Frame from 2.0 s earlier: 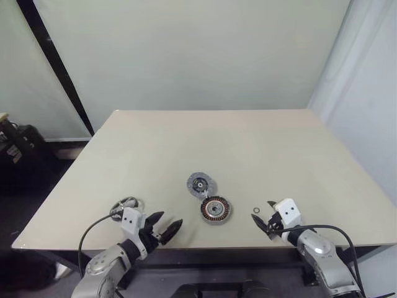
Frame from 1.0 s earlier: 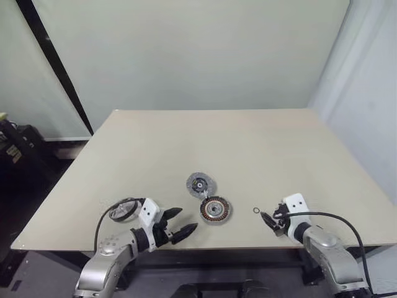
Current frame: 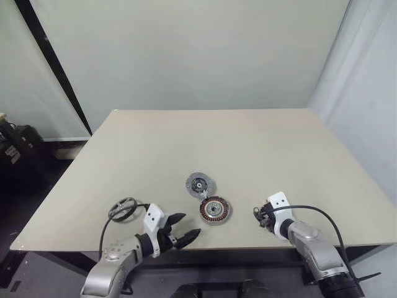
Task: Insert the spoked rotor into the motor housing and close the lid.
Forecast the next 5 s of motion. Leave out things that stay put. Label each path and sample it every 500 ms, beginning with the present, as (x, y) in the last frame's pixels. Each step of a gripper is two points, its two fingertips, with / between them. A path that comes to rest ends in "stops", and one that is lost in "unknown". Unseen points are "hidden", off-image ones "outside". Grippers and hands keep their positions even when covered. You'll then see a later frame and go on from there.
small black washer: (256, 210) (254, 207) (224, 193) (217, 200) (215, 207) stops
left gripper: (186, 214)/(201, 229) (187, 213)/(202, 228) (181, 207)/(196, 221) (180, 206)/(196, 221) (179, 207)/(195, 221) (179, 207)/(195, 221) (179, 207)/(195, 221) (179, 207)/(195, 221) (180, 206)/(196, 221) (180, 206)/(196, 220) (171, 210)/(189, 220)
right gripper: (254, 212)/(259, 209) (252, 209)/(257, 206) (222, 196)/(227, 192) (215, 202)/(220, 198) (213, 209)/(218, 206) (212, 210)/(217, 206) (212, 210)/(217, 207) (213, 210)/(217, 207) (213, 210)/(217, 207) (208, 212)/(221, 200) (209, 208)/(220, 197)

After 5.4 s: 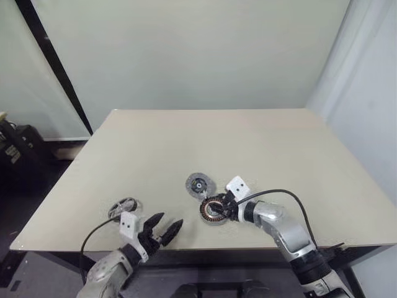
spoked rotor: (123, 209) (123, 209) (123, 209) (125, 207) (135, 197) (149, 186) (179, 190) (210, 194) (215, 201) (218, 206) (214, 208)
left gripper: (164, 212)/(183, 219) (142, 218)/(152, 215) (127, 209)/(131, 209) (119, 203)/(121, 206) (124, 197)/(126, 200) (136, 190)/(138, 194) (166, 192)/(168, 196) (196, 195)/(197, 199) (203, 200)/(204, 204) (207, 202)/(207, 207) (203, 191)/(202, 210)
right gripper: (209, 206)/(218, 195) (211, 213)/(225, 194) (217, 213)/(230, 194) (220, 211)/(234, 192) (227, 214)/(242, 197) (233, 221)/(248, 206) (235, 224)/(251, 209) (236, 227)/(253, 212) stops

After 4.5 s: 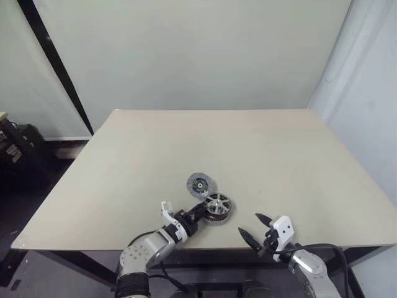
spoked rotor: (218, 206) (214, 208) (214, 211) (214, 211) (213, 212) (214, 211) (214, 211) (214, 211) (212, 211) (210, 210) (207, 208)
round grey lid: (201, 186) (201, 186) (207, 185) (208, 184) (208, 185) (208, 185) (208, 185) (208, 185) (216, 188) (226, 192) (229, 192)
left gripper: (207, 202)/(207, 207) (203, 191)/(202, 210) (193, 184)/(197, 186) (179, 194)/(195, 199) (181, 197)/(195, 203) (182, 201)/(187, 203) (183, 203)/(185, 204) (183, 207)/(186, 208) (184, 207)/(186, 209) (184, 207)/(187, 209) (181, 207)/(183, 208)
right gripper: (238, 227)/(255, 213) (238, 227)/(255, 213) (239, 225)/(257, 213) (219, 201)/(223, 194) (217, 210)/(223, 204) (226, 225)/(231, 207) (224, 230)/(230, 208) (217, 227)/(223, 205) (211, 224)/(220, 203) (205, 223)/(217, 201) (203, 221)/(214, 199)

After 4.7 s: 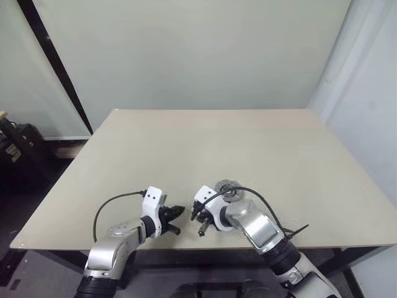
spoked rotor: (208, 209) (207, 208) (207, 208) (209, 208) (208, 213) (203, 219) (203, 220) (203, 220) (199, 220) (185, 221) (185, 221)
motor housing with copper coils: (208, 210) (207, 210) (207, 210) (209, 209) (208, 214) (203, 220) (203, 221) (203, 221) (199, 221) (185, 222) (185, 222)
round grey lid: (230, 192) (229, 192) (228, 191) (233, 196) (238, 211) (236, 215) (236, 216) (236, 216) (231, 216) (215, 213) (206, 212)
left gripper: (183, 207)/(185, 208) (179, 207)/(182, 208) (176, 207)/(178, 208) (175, 207)/(177, 209) (175, 207)/(177, 209) (175, 207)/(177, 208) (176, 217)/(178, 218) (175, 226)/(177, 227) (173, 228)/(174, 230) (168, 225)/(170, 227) (168, 225)/(170, 226)
right gripper: (200, 220)/(215, 199) (204, 223)/(214, 200) (208, 225)/(213, 200) (208, 222)/(213, 198) (202, 225)/(213, 202) (198, 230)/(210, 206) (215, 214)/(224, 196) (238, 207)/(244, 193) (250, 213)/(254, 197) (227, 211)/(238, 193) (212, 214)/(226, 193)

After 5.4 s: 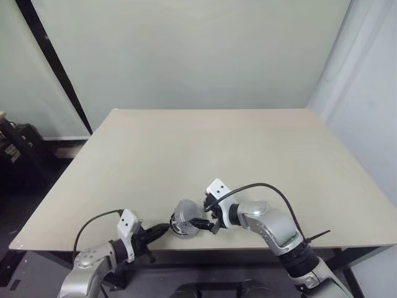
motor housing with copper coils: (185, 222) (185, 222) (185, 222) (185, 222) (185, 222) (185, 222) (189, 223) (199, 223) (203, 224) stops
round grey lid: (188, 216) (187, 219) (187, 218) (184, 223) (184, 223) (184, 223) (188, 223) (199, 223) (202, 224) stops
left gripper: (168, 224)/(170, 226) (167, 227)/(169, 228) (167, 226)/(170, 228) (167, 227)/(169, 228) (153, 218)/(155, 220) (162, 214)/(164, 215) (172, 220)/(174, 222) (181, 221)/(182, 223) (181, 224)/(183, 225) (171, 221)/(173, 223) (172, 219)/(174, 221)
right gripper: (189, 221)/(205, 197) (182, 227)/(198, 207) (181, 225)/(196, 206) (174, 229)/(189, 208) (175, 229)/(190, 207) (174, 229)/(188, 206) (185, 221)/(197, 198) (197, 223)/(207, 201) (198, 227)/(208, 204) (197, 232)/(208, 209) (194, 227)/(205, 209)

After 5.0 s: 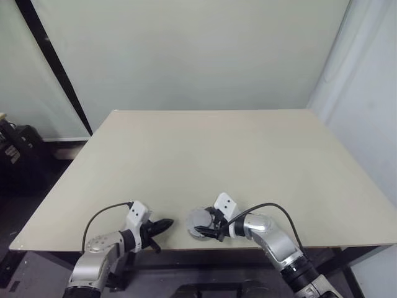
left gripper: (172, 219)/(174, 221) (177, 220)/(179, 222) (185, 217)/(187, 219) (192, 215)/(194, 217) (195, 215)/(197, 217) (197, 215)/(198, 217) (197, 215)/(198, 217) (195, 214)/(197, 216) (187, 208)/(189, 210) (179, 202)/(180, 204) (177, 201)/(179, 202)
right gripper: (194, 227)/(205, 209) (194, 226)/(206, 208) (196, 228)/(207, 209) (203, 225)/(215, 209) (213, 220)/(227, 208) (218, 218)/(231, 212) (209, 218)/(212, 216) (208, 219)/(211, 218) (209, 216)/(213, 217) (211, 214)/(215, 216) (212, 211)/(215, 214)

